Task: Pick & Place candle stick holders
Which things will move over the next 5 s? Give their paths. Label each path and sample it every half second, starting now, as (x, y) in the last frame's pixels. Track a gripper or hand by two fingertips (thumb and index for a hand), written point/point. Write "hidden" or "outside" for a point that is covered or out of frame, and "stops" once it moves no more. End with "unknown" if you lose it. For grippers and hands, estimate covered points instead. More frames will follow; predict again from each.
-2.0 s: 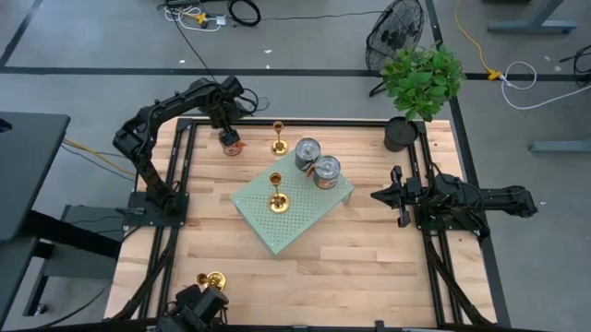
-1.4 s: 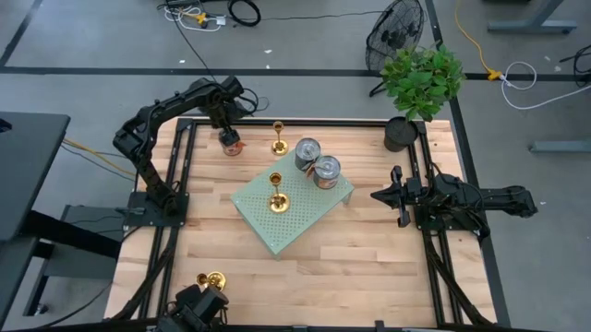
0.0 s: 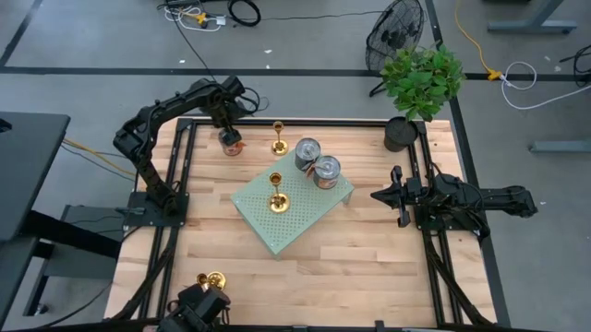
human hand: outside (161, 330)/(154, 326) (162, 330)/(156, 326) (169, 330)/(160, 325) (179, 330)/(165, 323) (185, 330)/(169, 322) (188, 330)/(172, 321) (191, 330)/(174, 321) (196, 330)/(178, 319) (203, 330)/(185, 315) (209, 329)/(189, 310)

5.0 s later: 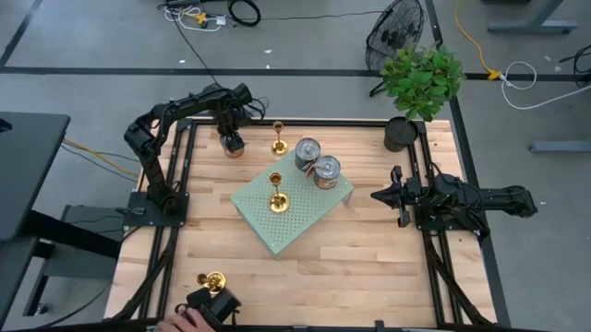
tin can with orange label: (232, 144) (232, 143) (232, 142) (231, 142) (232, 146) (232, 142) (236, 137) (241, 136) (247, 137) (255, 140) (266, 155)
human hand: (209, 329)/(189, 310) (205, 330)/(188, 312) (201, 330)/(187, 314) (192, 330)/(181, 318) outside outside outside outside outside outside outside
robot's left gripper: (228, 133)/(235, 148) (228, 133)/(235, 148) (228, 130)/(235, 146) (226, 133)/(234, 149) (227, 135)/(235, 151) (224, 129)/(233, 146) (225, 128)/(234, 145) (231, 121)/(240, 140) (238, 129)/(245, 148) (244, 126)/(250, 147) (260, 139)/(260, 161)

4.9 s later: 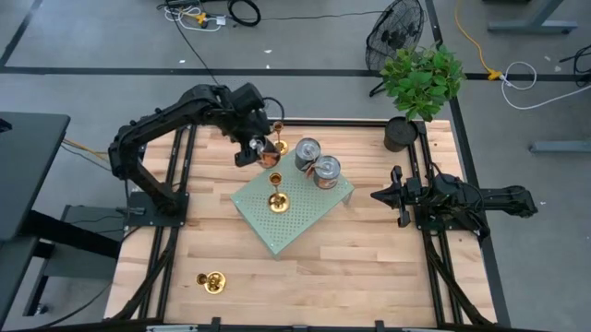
tin can with orange label: (265, 152) (271, 165) (274, 173) stops
robot's left gripper: (258, 136)/(259, 158) (265, 149)/(263, 172) (270, 154)/(266, 177) (274, 159)/(266, 182) (277, 158)/(268, 183) (270, 149)/(262, 175) (257, 146)/(254, 168) (248, 155)/(245, 171) (241, 163)/(240, 175) (246, 168)/(245, 175) (245, 174)/(244, 179)

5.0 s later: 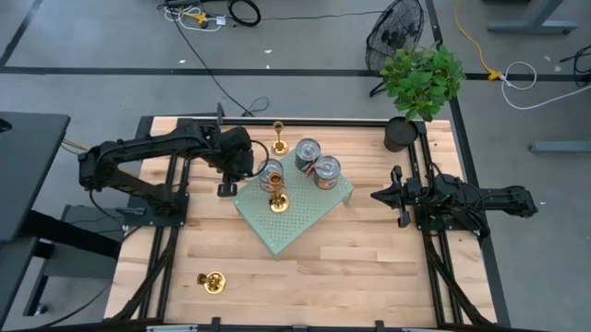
tin can with orange label: (271, 175) (271, 175) (271, 175) (271, 175) (271, 175) (276, 175) (283, 175) (286, 175) (286, 175) (288, 175) (291, 174)
robot's left gripper: (245, 174)/(244, 179) (247, 174)/(247, 177) (249, 174)/(249, 175) (249, 176)/(249, 176) (254, 177)/(254, 177) (263, 176)/(263, 176) (271, 174)/(271, 174) (270, 180)/(270, 180) (276, 184)/(276, 184) (278, 183)/(278, 183) (275, 176)/(275, 176)

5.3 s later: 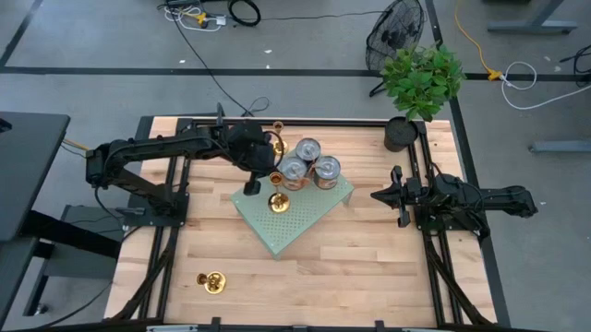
robot's left gripper: (280, 174)/(280, 174) (282, 178)/(282, 178) (280, 172)/(280, 172) (285, 173)/(285, 173) (280, 180)/(280, 180) (282, 181)/(282, 181) (283, 182)/(283, 182) (276, 185)/(276, 185) (264, 189)/(264, 189) (257, 180)/(257, 180) (253, 157)/(253, 157)

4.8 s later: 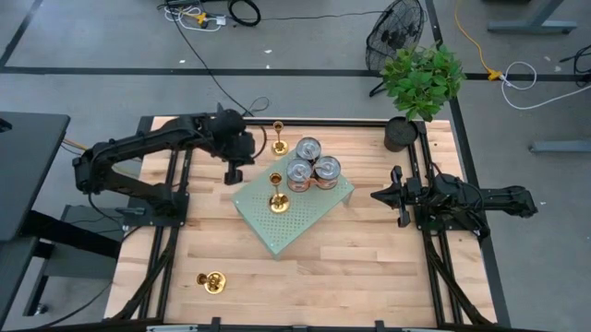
robot's left gripper: (254, 163)/(254, 163) (251, 153)/(251, 153) (251, 153)/(251, 153) (246, 154)/(246, 154) (250, 148)/(250, 149) (257, 138)/(257, 138) (258, 145)/(258, 146) (265, 140)/(265, 140) (267, 134)/(268, 138) (268, 133)/(274, 144) (274, 132)/(281, 145)

